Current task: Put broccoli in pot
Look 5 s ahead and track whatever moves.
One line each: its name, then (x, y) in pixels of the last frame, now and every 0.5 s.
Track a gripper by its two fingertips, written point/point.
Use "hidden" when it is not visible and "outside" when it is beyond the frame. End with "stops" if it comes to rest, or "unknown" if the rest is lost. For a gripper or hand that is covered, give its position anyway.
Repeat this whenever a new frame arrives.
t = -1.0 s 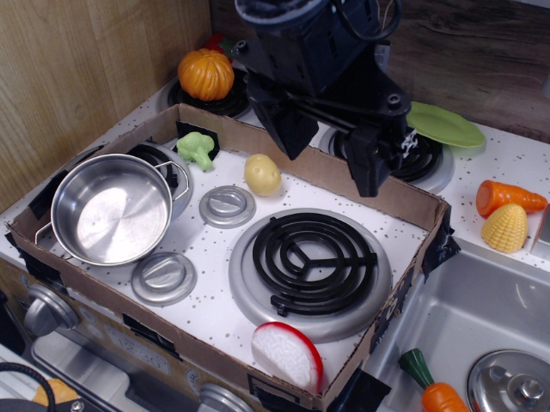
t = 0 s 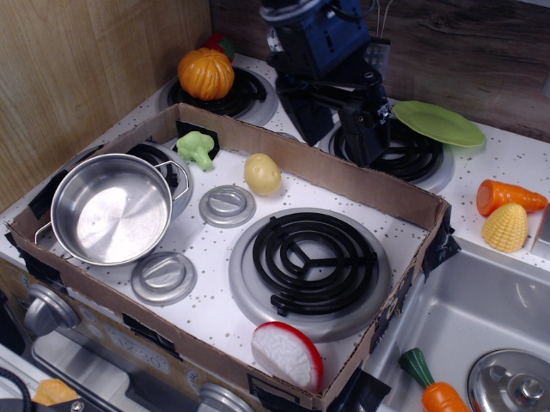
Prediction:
green toy broccoli: (197, 148) (197, 148) (197, 148) (197, 148) (197, 148) (197, 148) (202, 150) (206, 151) (202, 150) (191, 98) (147, 144)
black robot gripper: (312, 144)/(363, 167) (303, 116)/(348, 130) (259, 113)/(303, 118) (233, 122)/(278, 130) (207, 132)/(253, 142) (181, 141)/(228, 154) (183, 147)/(226, 160) (188, 151)/(228, 162) (183, 148)/(221, 159) (172, 97)/(212, 109) (127, 142)/(168, 155)

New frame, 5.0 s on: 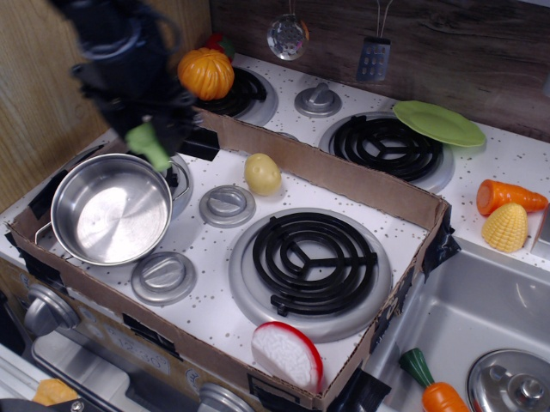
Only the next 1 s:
green toy broccoli: (147, 144) (116, 199) (113, 243)
black robot gripper: (127, 142)/(168, 155) (101, 153)/(150, 167) (101, 151)/(157, 167)

